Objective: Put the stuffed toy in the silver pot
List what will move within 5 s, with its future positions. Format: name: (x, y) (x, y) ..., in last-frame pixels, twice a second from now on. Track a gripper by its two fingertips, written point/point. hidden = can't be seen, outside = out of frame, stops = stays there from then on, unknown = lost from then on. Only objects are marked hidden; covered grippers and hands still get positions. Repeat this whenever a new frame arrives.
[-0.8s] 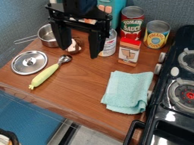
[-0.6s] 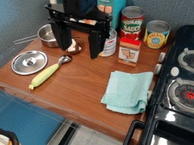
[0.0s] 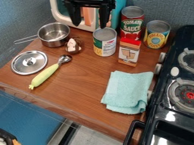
brown stuffed monkey: (74, 45) (74, 45) (74, 45) (74, 45) (74, 45) (75, 44) (74, 44) (73, 43) (76, 41) (82, 33) (77, 21)
black robot gripper: (76, 26)/(103, 28) (71, 30)/(95, 32) (63, 37)/(84, 40) (61, 44)/(81, 46) (63, 45)/(83, 47) (65, 46)/(85, 47) (66, 46)/(84, 47) (66, 47)/(79, 48) (70, 45)/(78, 46) (76, 37)/(82, 37) (71, 25)/(77, 25)

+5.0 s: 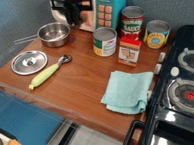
brown stuffed monkey: (77, 21) (65, 17) (58, 18) (50, 19) (49, 25) (50, 31) (52, 33) (53, 34) stops
black robot gripper: (71, 25)/(77, 25) (60, 21)/(66, 21) (52, 22)/(58, 22) (45, 23)/(50, 23) (44, 29)/(49, 29) (45, 35)/(50, 35) (47, 38)/(53, 38) (46, 39)/(55, 40) (47, 35)/(62, 36) (50, 31)/(69, 30) (51, 28)/(74, 27)

